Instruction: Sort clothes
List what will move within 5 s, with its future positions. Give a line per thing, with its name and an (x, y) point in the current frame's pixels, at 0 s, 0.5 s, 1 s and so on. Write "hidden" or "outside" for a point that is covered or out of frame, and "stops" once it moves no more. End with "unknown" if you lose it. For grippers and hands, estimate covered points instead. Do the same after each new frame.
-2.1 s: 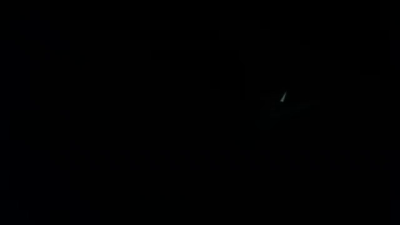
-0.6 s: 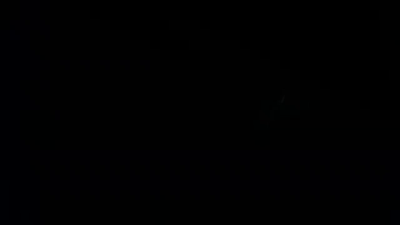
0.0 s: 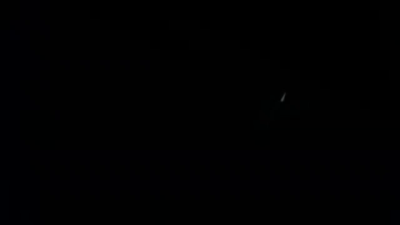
dark green fleece garment: hidden hidden hidden hidden hidden (200, 112) (194, 107) (188, 102) stops

